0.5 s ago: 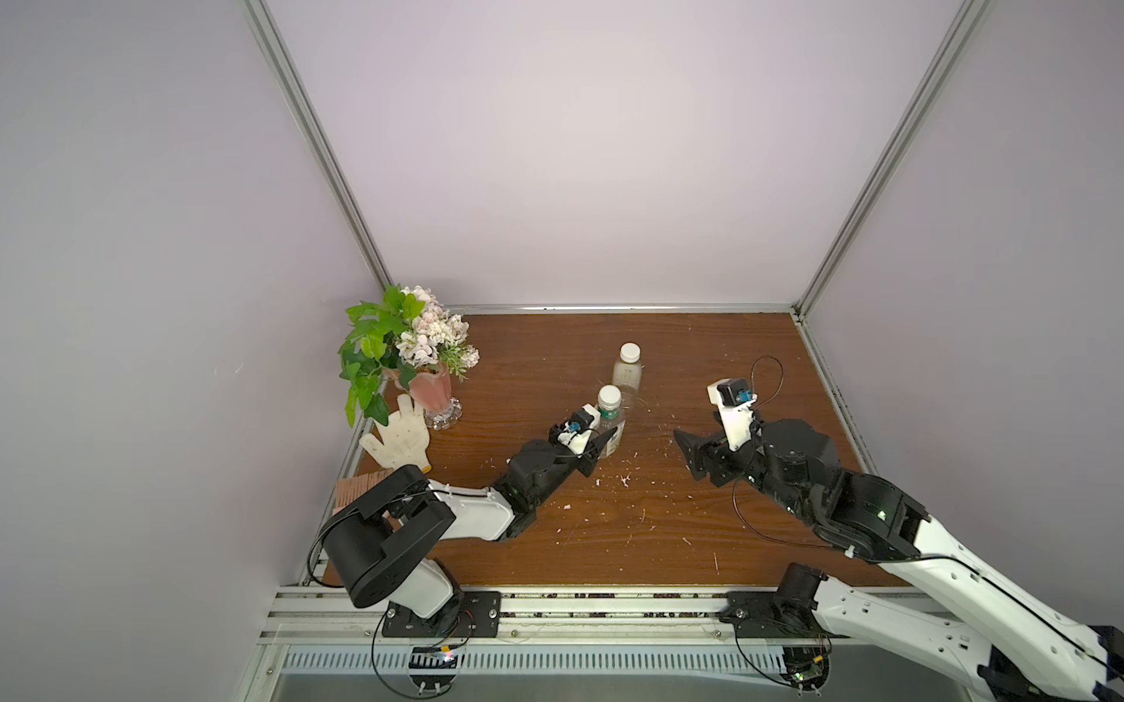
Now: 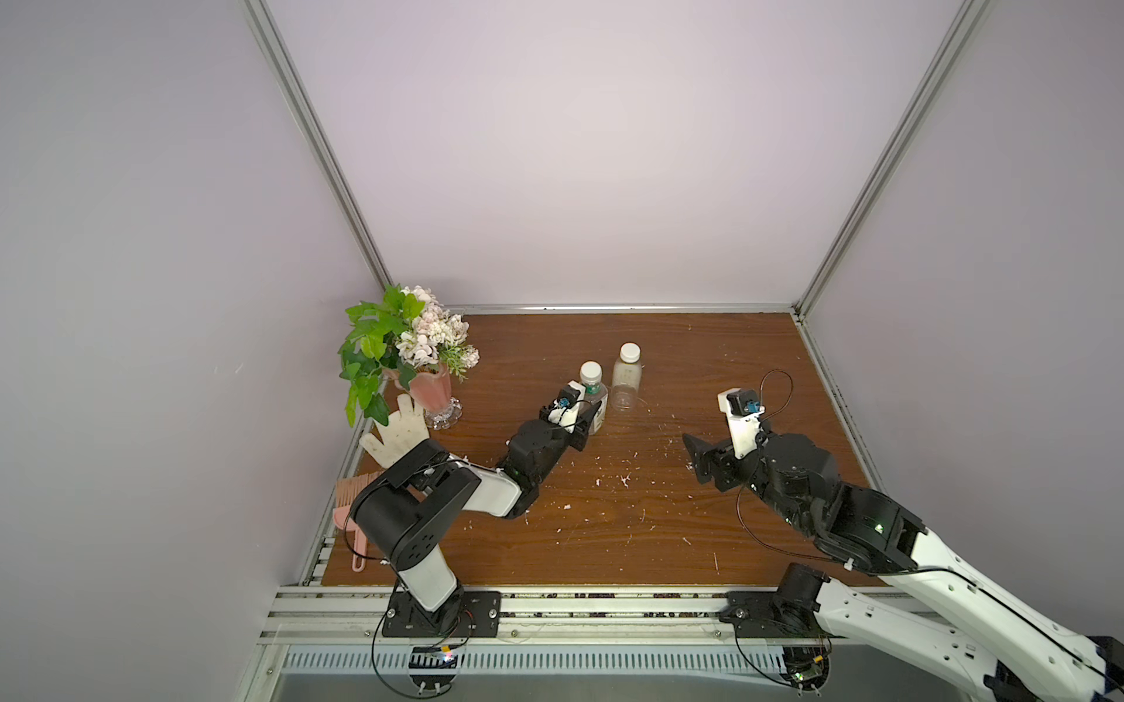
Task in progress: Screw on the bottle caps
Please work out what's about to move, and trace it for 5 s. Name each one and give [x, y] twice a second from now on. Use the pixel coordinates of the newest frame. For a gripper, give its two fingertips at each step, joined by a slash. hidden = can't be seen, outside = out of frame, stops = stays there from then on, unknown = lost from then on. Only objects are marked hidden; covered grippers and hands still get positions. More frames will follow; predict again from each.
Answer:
robot's left gripper: [583, 393]/[597, 401] [584, 388]/[599, 396] [587, 389]/[601, 396] [585, 387]/[605, 398] [580, 385]/[609, 400] [563, 391]/[600, 411] [518, 393]/[562, 405] [489, 406]/[533, 409] [463, 420]/[507, 420] [446, 421]/[490, 420] [440, 406]/[484, 404]
robot's right gripper: [683, 436]/[723, 419] [681, 436]/[721, 419] [683, 433]/[724, 417] [688, 430]/[730, 415] [688, 430]/[731, 414] [687, 422]/[736, 400] [684, 430]/[731, 402] [707, 422]/[758, 409] [725, 419]/[775, 419] [739, 422]/[787, 428] [735, 413]/[782, 415]

